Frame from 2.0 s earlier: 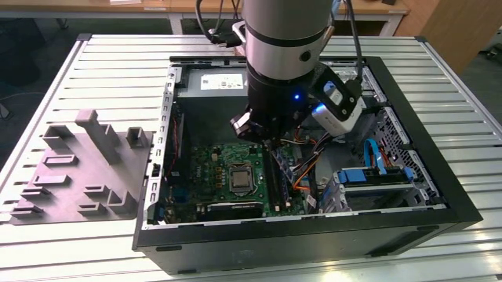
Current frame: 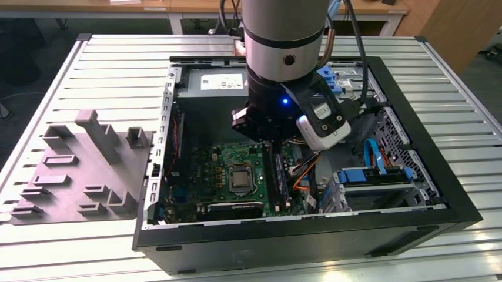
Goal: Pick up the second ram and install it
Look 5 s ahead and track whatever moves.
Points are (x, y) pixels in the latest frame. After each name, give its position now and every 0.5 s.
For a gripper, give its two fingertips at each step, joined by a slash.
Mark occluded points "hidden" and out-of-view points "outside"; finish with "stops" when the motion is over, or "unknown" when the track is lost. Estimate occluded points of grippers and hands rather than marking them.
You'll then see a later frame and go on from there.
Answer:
gripper: (278, 153)/(277, 153) (278, 153)/(277, 153) (277, 155)/(276, 155) (276, 156)/(276, 156) (276, 158)/(275, 159) (275, 161)/(274, 161) (275, 161)/(274, 162) (276, 163)/(275, 163) (277, 165)/(276, 165) stops

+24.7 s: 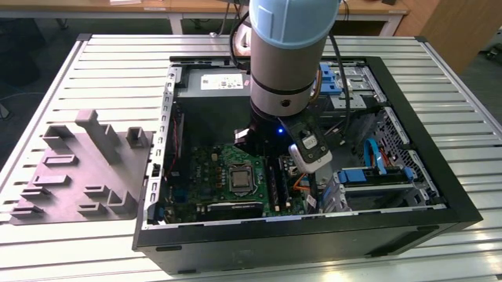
gripper: (272, 166)/(272, 166) (272, 166)/(272, 166) (272, 166)/(272, 166) (271, 166)/(271, 166) (271, 166)/(271, 166) (271, 166)/(271, 166) (271, 164)/(271, 164) (270, 160)/(270, 160) (271, 157)/(271, 157) (274, 155)/(274, 155) (273, 151)/(273, 151)

